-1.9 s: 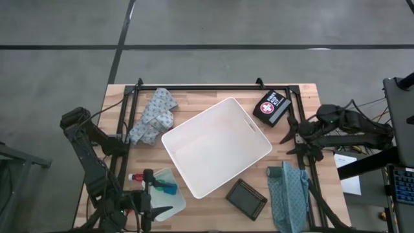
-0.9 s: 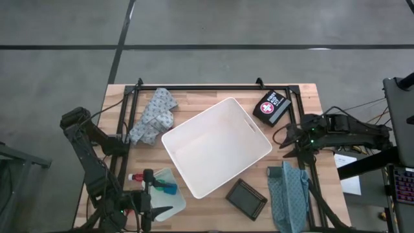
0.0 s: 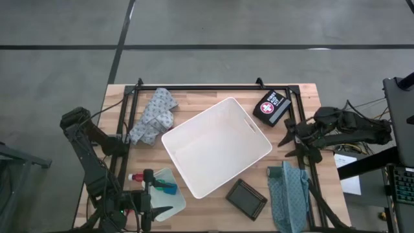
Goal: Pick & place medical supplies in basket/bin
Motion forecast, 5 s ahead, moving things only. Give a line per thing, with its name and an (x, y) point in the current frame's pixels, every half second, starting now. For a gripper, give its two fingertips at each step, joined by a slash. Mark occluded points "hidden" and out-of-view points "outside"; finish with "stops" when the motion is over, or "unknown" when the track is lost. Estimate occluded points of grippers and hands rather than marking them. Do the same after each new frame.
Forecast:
robot's right gripper: (285, 157)/(278, 148) (271, 153)/(263, 142) (254, 155)/(250, 143) (271, 164)/(271, 152) (287, 164)/(288, 153) (280, 171)/(281, 161) (277, 174)/(278, 164) (275, 176)/(276, 166) stops

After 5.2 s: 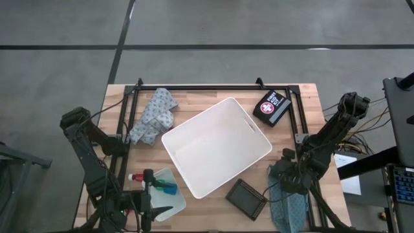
dark green bandage roll: (276, 171) (276, 171) (276, 172) (273, 175) (267, 182) (263, 191) (255, 205) (238, 213) (217, 215) (205, 215) (199, 215)
robot's right gripper: (274, 176)/(275, 168) (274, 176)/(275, 168) (275, 177)/(275, 168) (271, 182)/(271, 172) (266, 186)/(266, 176) (265, 195)/(263, 184) (255, 213)/(253, 202) (239, 221)/(239, 209) (215, 221)/(217, 210) (200, 220)/(203, 210) (196, 221)/(199, 211)

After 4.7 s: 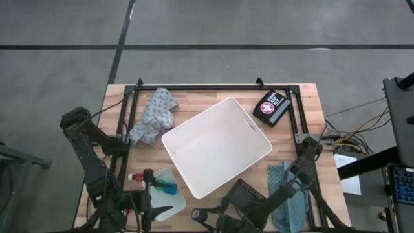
robot's right gripper: (198, 220)/(201, 210) (197, 219)/(200, 210) (196, 220)/(199, 210) (198, 219)/(201, 210) (199, 217)/(202, 208) (199, 218)/(202, 209) (200, 217)/(203, 209) (199, 220)/(204, 206) (200, 222)/(205, 207) (206, 229)/(209, 211) outside/(214, 228)

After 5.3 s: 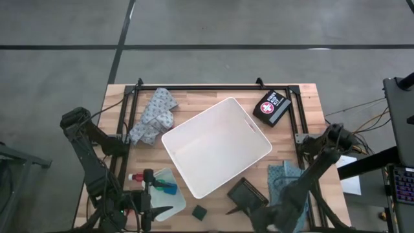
robot's left gripper: (174, 187)/(173, 207) (174, 187)/(173, 207) (174, 187)/(173, 207) (174, 188)/(174, 209) (174, 191)/(175, 210) (174, 200)/(171, 221) (174, 200)/(170, 221) (180, 206)/(175, 226) (185, 213)/(181, 232) (194, 215)/outside (200, 212)/(199, 228)
robot's right gripper: outside/(227, 215) (240, 214)/(238, 195) stops

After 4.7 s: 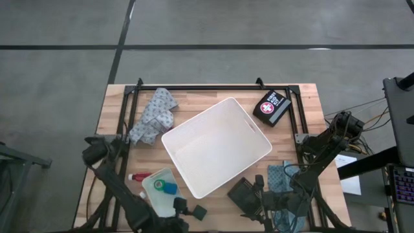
robot's left gripper: (198, 214)/(196, 232) (200, 211)/(199, 227) (201, 206)/(202, 222) (200, 204)/(201, 219) (206, 209)/(205, 225) (204, 208)/(203, 224) (202, 206)/(202, 221) (201, 205)/(201, 219) (201, 208)/(201, 218) (202, 210)/(201, 221) (200, 211)/(200, 222)

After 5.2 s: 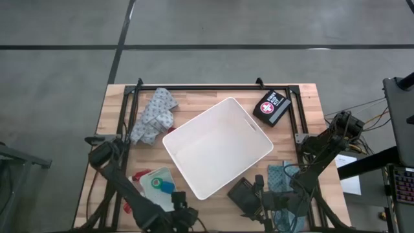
dark green bandage roll: (191, 214) (177, 210) (162, 206) (161, 205) (163, 206) (164, 206) (165, 208) stops
robot's left gripper: (194, 208)/(194, 219) (168, 200)/(173, 210) (160, 200)/(166, 209) (163, 201)/(168, 209) (164, 201)/(169, 209) (164, 201)/(169, 210) (163, 200)/(170, 212) (163, 200)/(170, 213) (165, 185)/(171, 199) (148, 172)/(155, 184) (134, 176)/(142, 187)

